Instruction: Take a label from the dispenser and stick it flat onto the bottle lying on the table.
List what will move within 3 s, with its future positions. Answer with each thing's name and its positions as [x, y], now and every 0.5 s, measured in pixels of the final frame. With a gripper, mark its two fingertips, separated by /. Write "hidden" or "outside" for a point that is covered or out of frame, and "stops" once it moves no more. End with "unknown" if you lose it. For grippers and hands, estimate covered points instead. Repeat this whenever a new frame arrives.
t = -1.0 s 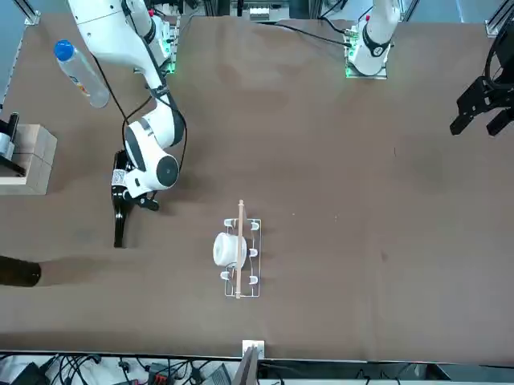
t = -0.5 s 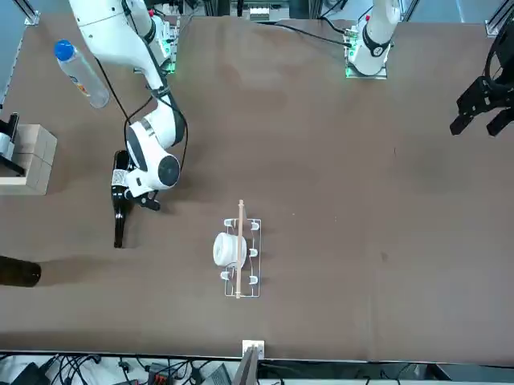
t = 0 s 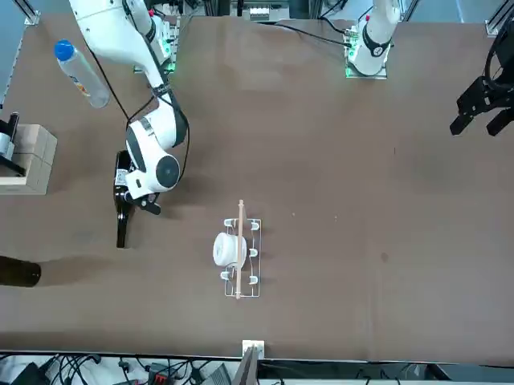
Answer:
left gripper: [129, 168]/[135, 172] [125, 167]/[138, 172] [126, 167]/[139, 171] [120, 166]/[128, 165] [97, 150]/[111, 147] [71, 123]/[96, 121] [46, 95]/[80, 95]

